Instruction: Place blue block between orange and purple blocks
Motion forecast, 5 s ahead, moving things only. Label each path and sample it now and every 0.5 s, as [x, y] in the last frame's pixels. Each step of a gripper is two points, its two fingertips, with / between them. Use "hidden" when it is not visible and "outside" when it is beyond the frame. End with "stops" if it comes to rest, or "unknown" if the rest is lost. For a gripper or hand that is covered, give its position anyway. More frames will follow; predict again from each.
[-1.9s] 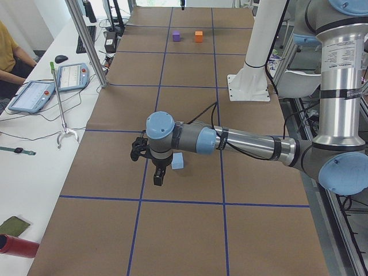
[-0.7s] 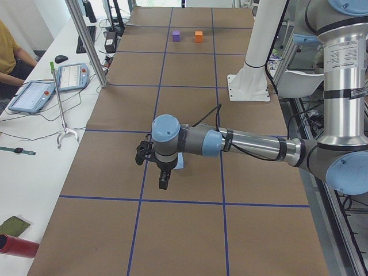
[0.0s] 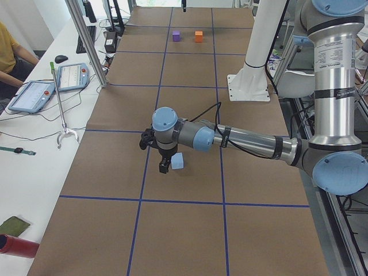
light blue block: [178, 160] [178, 160] [178, 160] [177, 161] [176, 153] [174, 125] [178, 85] [182, 66] [185, 63] [187, 63] [188, 64]
robot's left gripper: [166, 171]/[173, 154] [171, 165]/[175, 149] [177, 164]/[177, 149] [178, 168]/[178, 154] [176, 165]/[176, 155] [174, 126]/[173, 117] [180, 86]/[179, 78] [182, 68]/[181, 62] [188, 66]/[187, 60] [186, 61]/[186, 52] [177, 66]/[176, 56]
robot's right gripper: [185, 12]/[185, 8] [185, 12]/[185, 8] [185, 12]/[184, 9] [185, 12]/[184, 9] [185, 12]/[184, 9] [184, 12]/[183, 9] [185, 14]/[183, 11] [185, 15]/[183, 12] [184, 17]/[181, 14] [181, 25]/[180, 22] [178, 39]/[179, 36]

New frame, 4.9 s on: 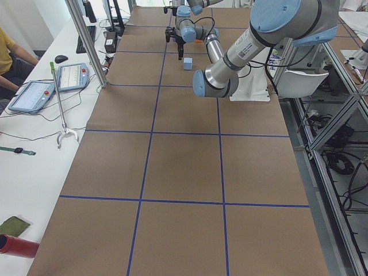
light blue block: [188, 64] [188, 64] [188, 64] [188, 64] hidden hidden hidden [190, 33] stops
robot's left gripper: [180, 60]/[179, 51] [173, 78]/[172, 68] [171, 83]/[170, 72] stops
robot's right gripper: [178, 34]/[179, 31] [180, 51]/[182, 48] [187, 61]/[188, 57] [189, 64]/[189, 58] [188, 66]/[188, 61] [186, 65]/[186, 61] [185, 45]/[186, 42] [190, 35]/[190, 32] [189, 36]/[190, 32] stops

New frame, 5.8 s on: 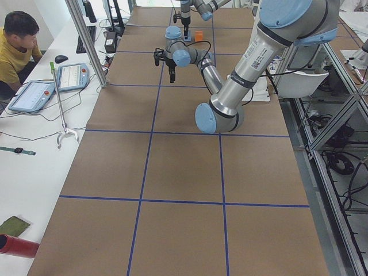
robot's left gripper: [172, 82]/[171, 72] [172, 82]/[171, 71] [172, 82]/[171, 71] [172, 82]/[171, 71] [176, 90]/[175, 79] [177, 120]/[179, 108] [168, 151]/[174, 136] [159, 184]/[167, 166] [161, 188]/[168, 169] stops
robot's right gripper: [187, 39]/[187, 35] [186, 39]/[187, 35] [186, 39]/[187, 33] [187, 34]/[187, 29] [184, 19]/[185, 16] [181, 9]/[182, 6] [178, 2]/outside outside [181, 2]/outside [183, 5]/outside [183, 6]/[183, 1]

